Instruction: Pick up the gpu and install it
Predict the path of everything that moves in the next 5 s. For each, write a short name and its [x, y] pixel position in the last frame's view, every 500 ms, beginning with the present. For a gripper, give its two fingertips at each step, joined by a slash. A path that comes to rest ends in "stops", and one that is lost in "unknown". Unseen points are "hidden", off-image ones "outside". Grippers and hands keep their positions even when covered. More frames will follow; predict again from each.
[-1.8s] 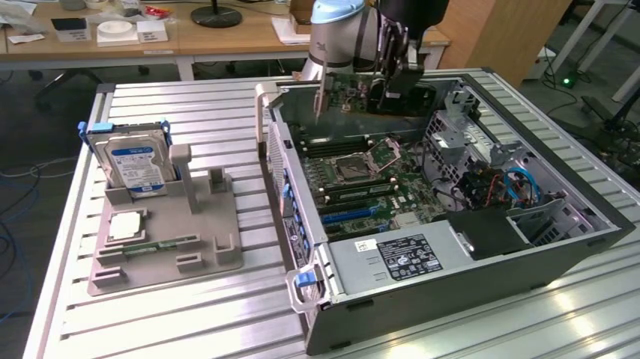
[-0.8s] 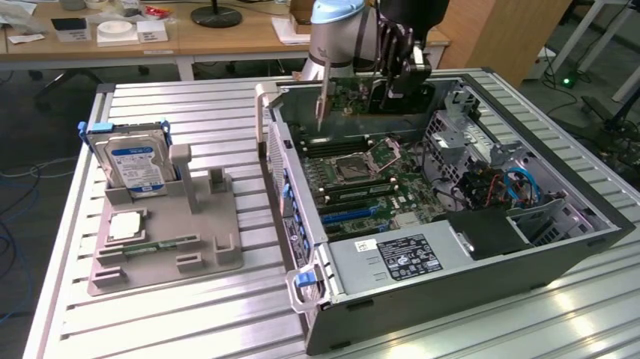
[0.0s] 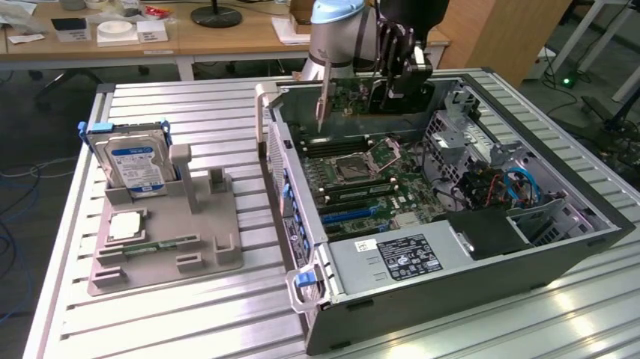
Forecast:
graphics card: [377, 97] [377, 97] [376, 98] [376, 99] [375, 99] [375, 101] [374, 103] [373, 106] stops
gripper: [384, 100]/[388, 108] [384, 100]/[388, 108] [383, 102]/[387, 110] [383, 102]/[387, 110] [383, 102]/[387, 110] [383, 102]/[387, 110] [381, 103]/[385, 111] [380, 106]/[384, 114] [380, 109]/[384, 117] stops

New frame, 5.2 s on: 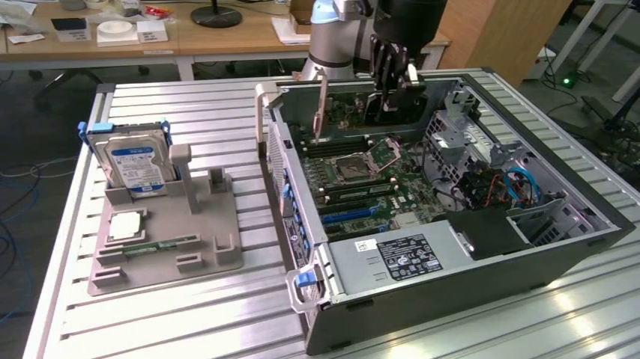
graphics card: [371, 110] [372, 112] [372, 117] [371, 121] [372, 125] [372, 129] [370, 134] [369, 139] [368, 143] [366, 148] [365, 152]
gripper: [379, 112]/[383, 120] [380, 114]/[384, 122] [379, 117]/[383, 125] [379, 122]/[383, 130] [380, 127]/[384, 135] [380, 131]/[384, 140] [376, 136]/[380, 144] [377, 141]/[381, 150] [376, 146]/[380, 155] [375, 150]/[379, 159] [373, 154]/[377, 163]

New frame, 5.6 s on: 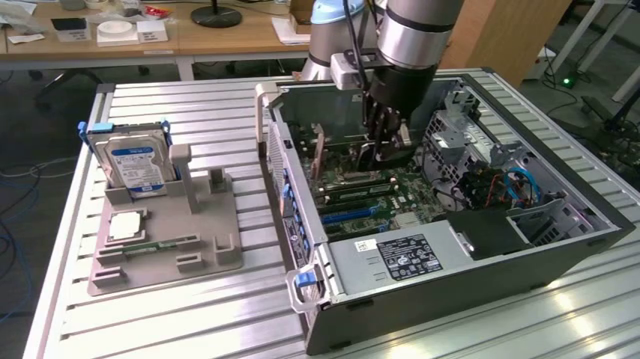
graphics card: [363, 158] [363, 162] [362, 166] [361, 170] [361, 171] [360, 172] [360, 173] [359, 175] [358, 177] stops
gripper: [371, 158]/[375, 166] [372, 163]/[376, 171] [371, 166]/[375, 175] [370, 170]/[374, 179] [369, 172]/[373, 180] [369, 173]/[373, 181] [369, 174]/[373, 183] [369, 176]/[373, 185] [367, 179]/[371, 188] stops

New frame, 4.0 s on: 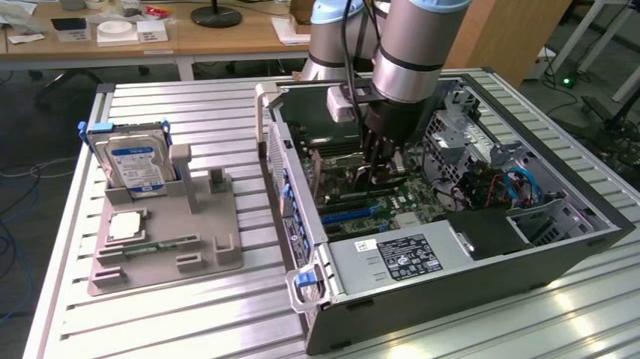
graphics card: [358, 177] [358, 179] [357, 181] [357, 182] [356, 184] [355, 186] [355, 187] [354, 189] stops
gripper: [367, 179]/[371, 188] [367, 182]/[371, 191] [366, 184]/[370, 193] [367, 185]/[370, 194] [367, 185]/[370, 194] [365, 186]/[369, 195] [366, 188]/[369, 197] stops

